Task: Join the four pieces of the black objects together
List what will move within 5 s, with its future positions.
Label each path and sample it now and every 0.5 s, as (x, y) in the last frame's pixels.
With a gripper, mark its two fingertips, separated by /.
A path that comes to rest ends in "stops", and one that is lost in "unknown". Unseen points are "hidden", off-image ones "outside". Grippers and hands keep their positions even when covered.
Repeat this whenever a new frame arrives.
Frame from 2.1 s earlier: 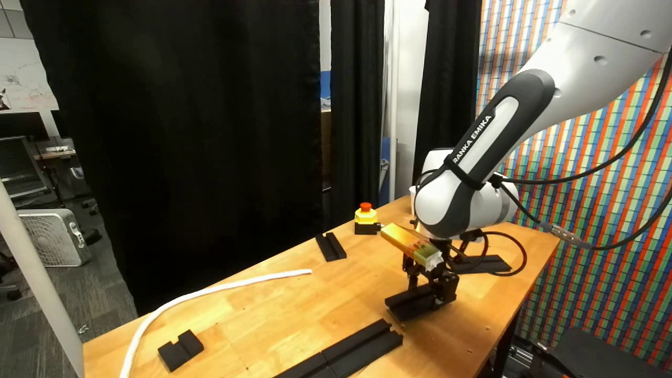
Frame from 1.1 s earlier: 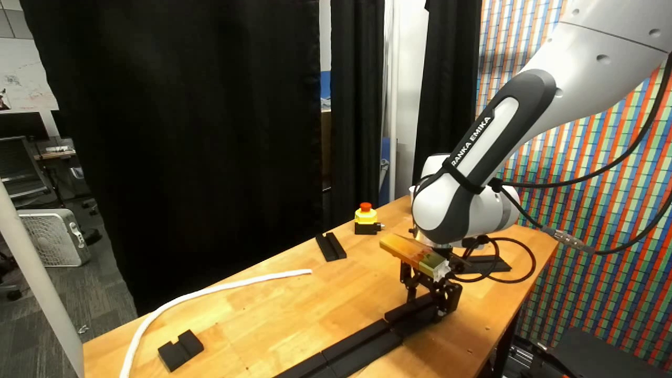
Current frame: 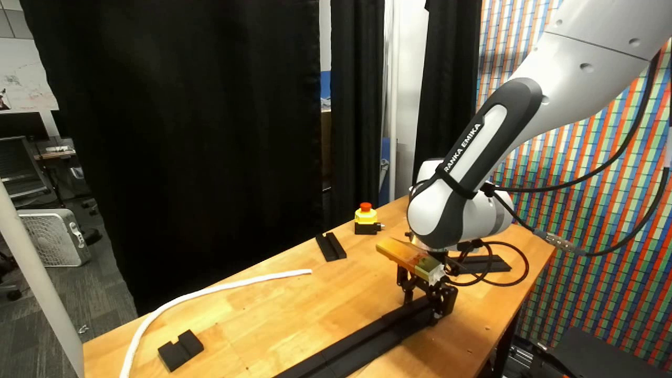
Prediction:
black grooved track piece: (359, 349) (355, 349) (351, 349) (348, 349) stops
gripper: (432, 323)/(409, 307) (427, 322)/(404, 305) (423, 320)/(400, 304) (418, 320)/(395, 304) (416, 322)/(390, 303) (415, 325)/(385, 303) (421, 314)/(388, 293) (452, 277)/(424, 257) (490, 261)/(464, 242) (482, 259)/(459, 241) (476, 267)/(454, 250)

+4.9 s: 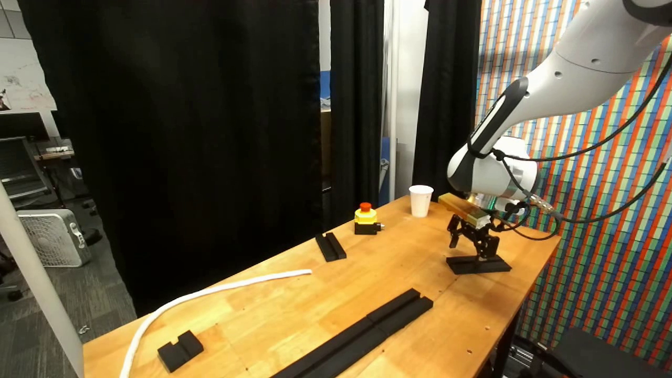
black grooved track piece: (479, 265) (478, 266) (478, 267) (478, 267) (478, 266) (481, 264) (487, 262) (492, 260) stops
gripper: (476, 266)/(454, 249) (477, 271)/(453, 255) (476, 267)/(452, 251) (476, 270)/(451, 255) (477, 275)/(454, 259) (477, 274)/(456, 259) (480, 272)/(461, 255) (485, 270)/(468, 253) (489, 268)/(472, 251) (494, 268)/(476, 250) (494, 269)/(478, 253)

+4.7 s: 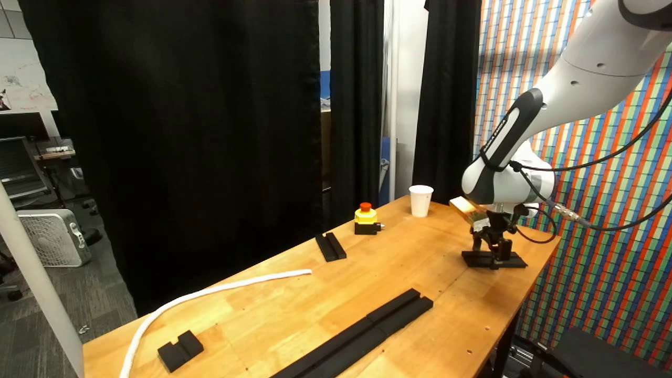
black grooved track piece: (494, 259) (494, 260) (476, 260) (449, 263) (438, 271) (439, 279) (442, 283) stops
gripper: (494, 268)/(477, 251) (492, 268)/(479, 255) (480, 268)/(464, 255) (451, 274)/(433, 261) (441, 283)/(422, 270) (446, 291)/(425, 277) (450, 296)/(429, 282) (452, 292)/(431, 278) (455, 295)/(433, 282) stops

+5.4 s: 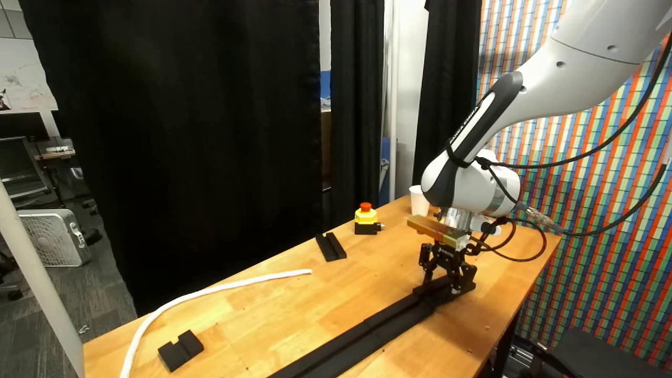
black grooved track piece: (399, 317) (399, 317) (398, 318) (398, 318) (398, 318) (397, 320) (394, 325) (391, 329) (390, 332) stops
black grooved track piece: (443, 289) (443, 290) (440, 291) (437, 293) (436, 294) (436, 295) (435, 298) (435, 301) (435, 303) stops
black grooved track piece: (343, 352) (343, 352) (343, 352) (342, 353) (342, 353) (341, 355) (338, 359) (335, 363) (334, 367) (331, 368) (328, 369)
gripper: (449, 300)/(428, 287) (450, 302)/(429, 288) (449, 303)/(427, 289) (445, 304)/(423, 291) (444, 305)/(422, 291) (442, 307)/(420, 292) (440, 310)/(419, 295) (442, 315)/(419, 300) (443, 317)/(420, 302) (441, 319)/(418, 304) (439, 320)/(418, 304)

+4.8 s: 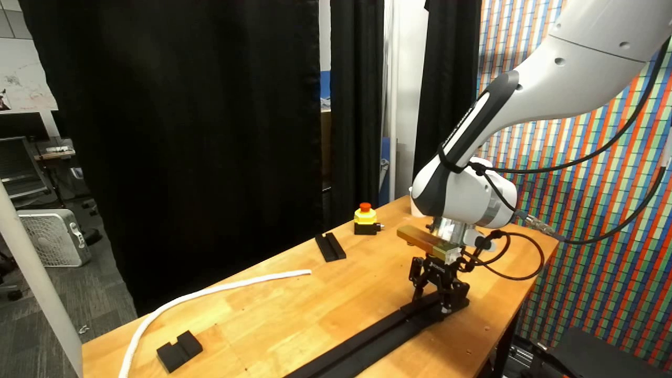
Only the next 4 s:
gripper: (439, 320)/(418, 304) (439, 320)/(418, 304) (437, 321)/(415, 305) (435, 322)/(412, 306) (436, 322)/(412, 306) (442, 309)/(409, 290) (464, 274)/(423, 264) (493, 233)/(447, 231) (589, 211)/(546, 218)

